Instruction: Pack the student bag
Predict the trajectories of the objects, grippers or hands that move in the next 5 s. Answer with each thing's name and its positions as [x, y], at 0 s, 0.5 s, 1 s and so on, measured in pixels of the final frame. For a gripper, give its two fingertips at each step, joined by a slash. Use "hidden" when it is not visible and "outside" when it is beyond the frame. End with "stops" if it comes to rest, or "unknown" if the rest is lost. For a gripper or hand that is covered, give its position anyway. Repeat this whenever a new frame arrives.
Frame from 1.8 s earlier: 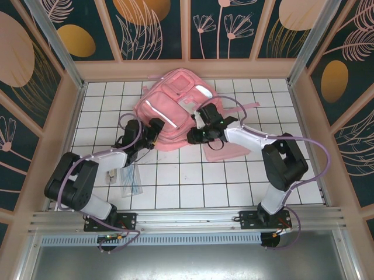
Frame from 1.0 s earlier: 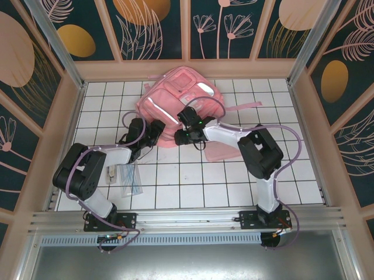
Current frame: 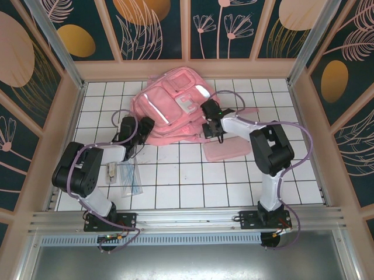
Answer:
pink backpack: [174, 108] [174, 109] [175, 109] [175, 109] [175, 109] [174, 108] [172, 108] [171, 108] [169, 106] [166, 104] [166, 103]
robot's left gripper: [146, 131]/[151, 122] [140, 127]/[149, 115] [143, 125]/[154, 116] [148, 129]/[158, 120] [149, 128]/[159, 119] [148, 127]/[159, 119] [158, 118]/[171, 113] [168, 124]/[181, 121] [167, 124]/[177, 119] [169, 119]/[169, 119] [167, 120]/[167, 120]
robot's right gripper: [212, 132]/[212, 132] [201, 121]/[213, 120] [188, 116]/[198, 117] [184, 123]/[194, 123] [173, 126]/[181, 127] [193, 118]/[201, 121] [207, 109]/[215, 113] [206, 111]/[207, 111] [201, 116]/[201, 116] [199, 119]/[199, 119] [200, 119]/[200, 119]

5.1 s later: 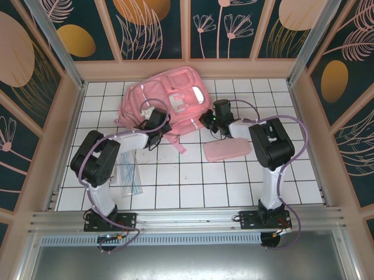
pink backpack: [166, 103] [166, 103] [166, 103] [166, 103] [166, 103] [166, 103] [166, 103] [166, 103] [169, 106] [174, 110] [175, 108]
robot's left gripper: [162, 124]/[162, 124] [154, 122]/[155, 121] [163, 121]/[173, 120] [162, 126]/[174, 124] [169, 125]/[179, 123] [167, 126]/[176, 124] [167, 126]/[171, 125] [169, 126]/[169, 126] [179, 122]/[179, 122] [185, 125]/[186, 125] [172, 130]/[172, 130]
robot's right gripper: [201, 119]/[201, 119] [203, 119]/[203, 119] [202, 118]/[203, 119] [201, 117]/[203, 119] [202, 117]/[203, 118] [202, 117]/[203, 118] [201, 117]/[203, 118] [201, 117]/[203, 118] [195, 110]/[205, 119] [191, 117]/[195, 123] [195, 117]/[196, 117]

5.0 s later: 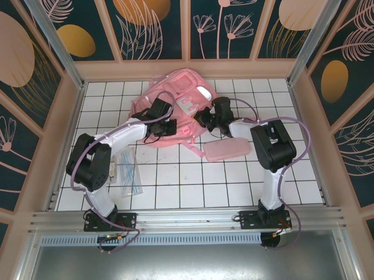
pink backpack: [175, 108] [182, 106] [184, 106] [186, 106] [186, 106] [185, 105] [178, 108] [172, 114] [168, 114] stops
robot's left gripper: [172, 130]/[173, 130] [152, 128]/[152, 128] [180, 129]/[180, 129] [199, 122]/[199, 122] [190, 128]/[191, 128] [156, 122]/[156, 122] [193, 134]/[193, 133] [202, 128]/[202, 128] [198, 131]/[198, 131] [153, 128]/[154, 128] [172, 131]/[177, 130]
robot's right gripper: [195, 117]/[195, 117] [200, 114]/[200, 114] [210, 94]/[216, 100] [209, 116]/[215, 123] [202, 123]/[202, 123] [207, 121]/[207, 121] [212, 95]/[217, 100] [217, 108]/[224, 115] [200, 118]/[201, 118] [204, 115]/[204, 116] [201, 115]/[202, 115]

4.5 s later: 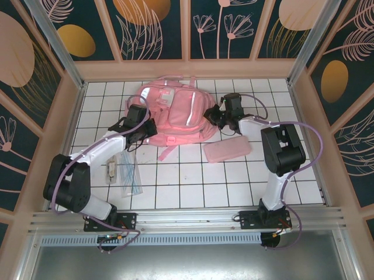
robot's left gripper: [153, 128]/[153, 128] [173, 131]/[178, 130] [187, 134]/[196, 133] [190, 135]/[190, 135] [171, 139]/[171, 139] [147, 132]/[160, 130] [178, 106]/[193, 108] [187, 114]/[199, 118] [192, 116]/[192, 116] [183, 102]/[184, 102] [183, 101]/[184, 101]
robot's right gripper: [204, 115]/[205, 116] [201, 114]/[202, 115] [196, 113]/[197, 113] [197, 112]/[197, 113] [198, 113]/[198, 113] [198, 104]/[205, 112] [227, 108]/[244, 119] [236, 132]/[252, 144] [223, 142]/[237, 156] [222, 135]/[233, 151] [222, 142]/[233, 158]

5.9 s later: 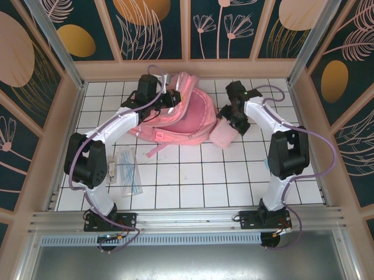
pink pencil case: [228, 129] [205, 119] [190, 113] [186, 114] [178, 112] hidden hidden hidden hidden hidden hidden
clear pouch with blue contents: [130, 171] [130, 171] [130, 171] [130, 171] [130, 171] [130, 171] [130, 171] [130, 171] [129, 171] [130, 169] [164, 169]
robot's left gripper: [180, 96]/[180, 96] [181, 95]/[182, 95] [181, 94]/[181, 94] [181, 94]/[181, 94] [179, 92]/[180, 92] [181, 91]/[181, 91] [184, 87]/[184, 87] stops
robot's right gripper: [223, 121]/[238, 131] [201, 95]/[215, 106] [192, 100]/[207, 111] [190, 108]/[196, 113] [166, 100]/[170, 102] [179, 107]/[189, 113] [168, 151]/[179, 149] [134, 173]/[145, 163] [122, 159]/[135, 150] [130, 154]/[130, 154] [168, 154]/[168, 154]

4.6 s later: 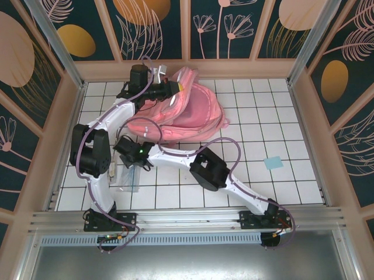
clear pouch with blue contents: [130, 169] [170, 169] [176, 174] [175, 173] [168, 170] [164, 166] [180, 160] [197, 152] [217, 121] [201, 106] [195, 107]
robot's right gripper: [131, 155]/[131, 154] [173, 154]/[173, 154] [177, 162]/[196, 157] [173, 167]/[193, 164] [164, 163]/[181, 159] [166, 157]/[170, 156] [174, 155]/[174, 155] [193, 147]/[193, 147] [220, 111]/[220, 111] [202, 90]/[202, 90] [204, 103]/[204, 103]

